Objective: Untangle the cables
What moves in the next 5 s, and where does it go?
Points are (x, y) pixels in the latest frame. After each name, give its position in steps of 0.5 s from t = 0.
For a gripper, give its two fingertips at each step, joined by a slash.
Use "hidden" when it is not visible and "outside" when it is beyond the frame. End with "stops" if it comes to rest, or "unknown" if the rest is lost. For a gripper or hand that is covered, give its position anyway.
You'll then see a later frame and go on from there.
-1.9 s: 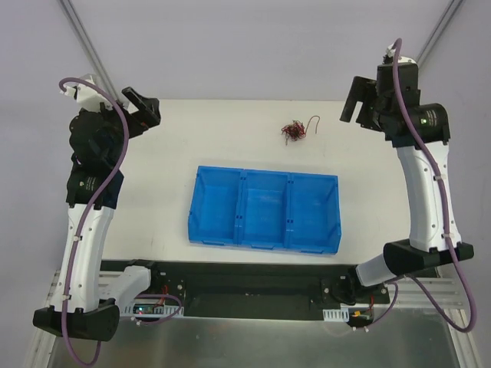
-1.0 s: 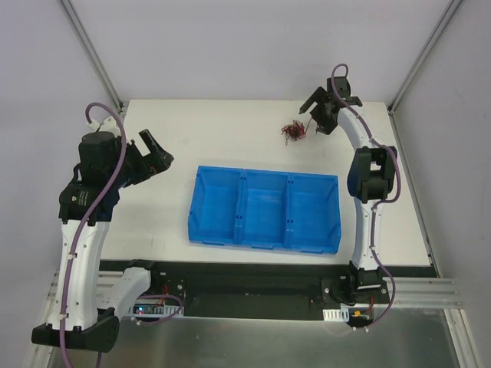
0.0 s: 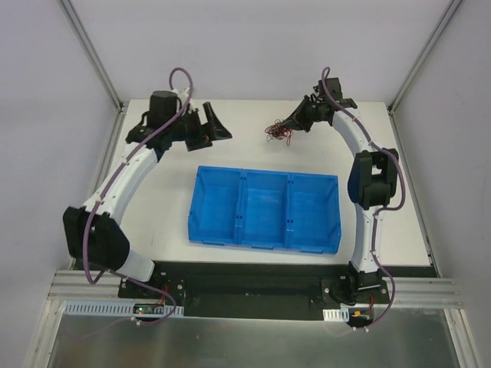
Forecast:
red cable: (280, 132) (269, 139) (269, 138) (272, 134) (272, 130) (260, 130) (259, 127) (257, 128) (257, 129) (262, 125) (273, 129)
thin black cable: (277, 131) (266, 138) (266, 136) (270, 133) (272, 127) (261, 124) (260, 121) (258, 121) (258, 123) (262, 123) (273, 127)
thin black cable: (278, 132) (268, 138) (268, 137) (272, 133) (275, 128) (262, 125) (261, 122) (258, 123) (258, 125) (263, 124) (274, 128)
robot's left gripper: (214, 143)/(232, 135) (253, 128)/(268, 124) (262, 132)/(267, 129) (263, 131)/(263, 130) (250, 123)/(251, 122) (250, 112)/(250, 111) (253, 105)/(253, 105) (255, 106)/(255, 105) (255, 104)/(255, 103) (253, 116)/(257, 109) (251, 123)/(253, 121)
robot's right gripper: (281, 126)/(281, 126) (272, 132)/(272, 132) (270, 129)/(270, 129) (278, 120)/(278, 121) (304, 124)/(304, 124) (284, 128)/(296, 133) (268, 139)/(280, 141) (266, 132)/(277, 132) (268, 138)/(268, 138) (273, 130)/(273, 130) (280, 124)/(280, 124)

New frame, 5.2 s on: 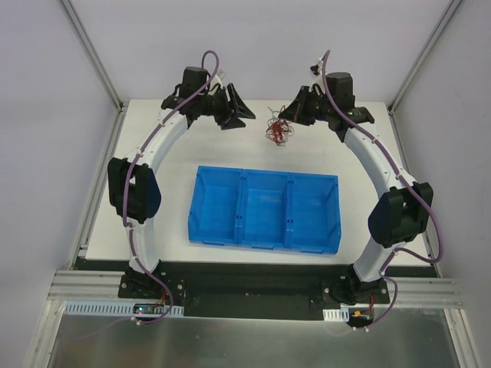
red cable: (278, 131) (278, 133) (276, 115) (280, 95) (286, 106) (282, 112) (280, 121) (284, 124) (283, 124) (282, 110) (290, 111)
thin black cable: (278, 129) (279, 131) (277, 120) (278, 107) (285, 116) (279, 122) (280, 131) (283, 132) (278, 132) (219, 120) (169, 136)
thin black cable: (279, 130) (280, 132) (277, 122) (280, 109) (287, 119) (282, 126) (282, 135) (285, 135) (284, 136) (264, 119) (248, 126)
robot's left gripper: (247, 124)/(255, 116) (260, 120)/(271, 113) (268, 136)/(276, 130) (242, 136)/(252, 128) (247, 114)/(249, 112) (250, 121)/(257, 113) (273, 124)/(277, 119) (272, 130)/(278, 125) (275, 131)/(275, 131) (210, 121)/(211, 121) (149, 142)/(150, 142)
robot's right gripper: (280, 116)/(280, 116) (277, 111)/(277, 111) (275, 82)/(275, 82) (297, 31)/(297, 31) (291, 50)/(291, 50) (287, 54)/(287, 54) (280, 66)/(280, 66) (281, 69)/(281, 69) (285, 72)/(285, 72) (360, 84)/(360, 84) (378, 76)/(378, 76)

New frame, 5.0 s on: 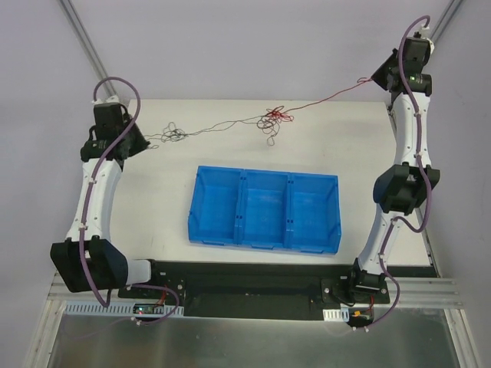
red cable: (290, 111) (285, 128) (278, 147) (277, 151) (277, 151) (281, 150) (294, 150) (332, 155) stops
thin black cable: (172, 135) (191, 126) (222, 113) (229, 107) (229, 106) (225, 104) (211, 105) (176, 111) (194, 115) (212, 124) (226, 134)
thin black cable: (249, 126) (247, 136) (247, 145) (247, 147) (247, 147) (255, 142) (277, 138) (335, 145) (331, 146) (336, 146) (340, 146)
robot's left gripper: (145, 143)/(146, 143) (173, 122)/(173, 122) (214, 102)/(214, 101) (220, 100)/(220, 99) (221, 98)/(221, 97) (213, 97)/(213, 96) (193, 99)/(194, 99) (174, 103)/(175, 102) (185, 106)/(185, 106) (221, 119)/(222, 118) (227, 127)/(227, 127)
robot's right gripper: (378, 77)/(378, 77) (357, 96)/(361, 100) (284, 113)/(298, 120) (236, 123)/(248, 121) (235, 136)/(248, 129) (248, 127)/(248, 127) (351, 116)/(351, 116) (386, 112)/(386, 112) (345, 120)/(362, 129) (270, 123)/(283, 124) (243, 127)/(249, 125)

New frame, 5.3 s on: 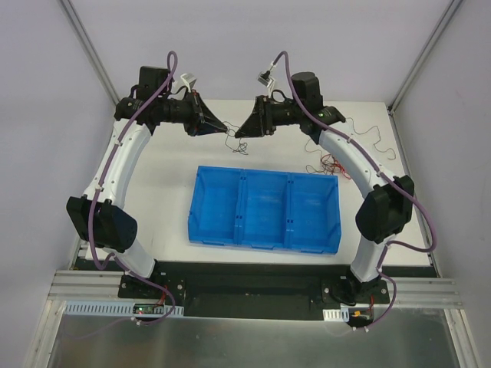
thin black cable: (236, 141) (237, 134) (237, 126) (235, 129) (234, 133) (230, 157) (226, 177) (239, 182) (231, 181) (218, 195) (214, 198)
robot's left gripper: (227, 128)/(228, 127) (218, 136)/(228, 123) (216, 139)/(226, 128) (223, 139)/(226, 136) (188, 138)/(189, 137) (196, 151)/(197, 151) (200, 187)/(216, 181) (191, 200)/(211, 197) (183, 183)/(205, 181) (177, 157)/(202, 155) (178, 160)/(202, 158)
robot's right gripper: (235, 136)/(239, 134) (239, 133)/(239, 133) (245, 119)/(245, 119) (248, 123)/(248, 123) (310, 126)/(310, 126) (292, 134)/(292, 134) (251, 162)/(251, 162) (265, 148)/(265, 148) (242, 156)/(242, 156) (226, 176)/(235, 176) (226, 182)/(226, 182)

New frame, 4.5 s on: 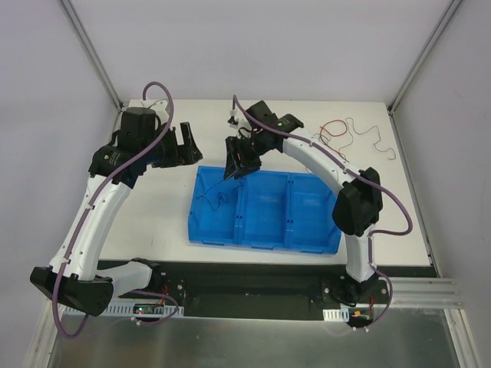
red cable: (335, 155) (335, 155) (335, 155) (335, 155) (335, 155) (335, 155) (334, 151) (332, 132) (310, 119) (288, 117) (278, 122)
thin black cable: (217, 196) (214, 199) (215, 214) stops
thin black cable: (342, 146) (342, 146) (342, 146) (342, 146) (342, 146) (342, 146) (342, 145) (341, 136) (316, 124) (293, 122) (304, 118)
robot's left gripper: (178, 158)/(202, 156) (178, 161)/(202, 159) (180, 173)/(205, 176) (177, 166)/(205, 174) (175, 165)/(203, 174) (187, 153)/(214, 162) (200, 151)/(226, 156) (202, 161)/(227, 166) (237, 126)/(257, 124) (268, 102)/(282, 100) (281, 110)/(284, 110)
robot's right gripper: (226, 178)/(235, 177) (226, 183)/(226, 183) (219, 200)/(228, 196) (249, 155)/(266, 154) (336, 131)/(349, 141) (337, 148)/(346, 153) (341, 154)/(341, 154) (337, 116)/(337, 116) (315, 84)/(315, 84) (294, 83)/(294, 83) (290, 84)/(290, 84)

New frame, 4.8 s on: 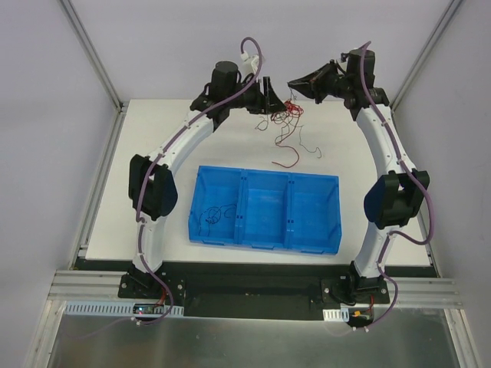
red cable: (288, 121) (257, 125) (225, 128) (196, 131) (198, 137) (200, 142) (203, 148) stops
thin black cable: (290, 123) (333, 106) (375, 88) (406, 76) (347, 107) (287, 137) (229, 166) (226, 173) (224, 200) (219, 214) (224, 210)
robot's left gripper: (277, 107)/(286, 107) (260, 118)/(261, 117) (210, 115)/(210, 114) (174, 121)/(175, 121) (176, 128)/(187, 121) (175, 142)/(188, 133) (171, 156)/(186, 148) (171, 158)/(186, 151) (173, 157)/(188, 149) (174, 156)/(189, 148) (179, 156)/(192, 146)
robot's right gripper: (290, 84)/(290, 84) (314, 75)/(314, 75) (385, 38)/(385, 38) (419, 23)/(419, 23) (371, 57)/(371, 57) (281, 118)/(281, 118) (231, 122)/(231, 122) (222, 138)/(222, 138) (221, 169)/(221, 169) (219, 202)/(219, 202) (211, 194)/(220, 190)

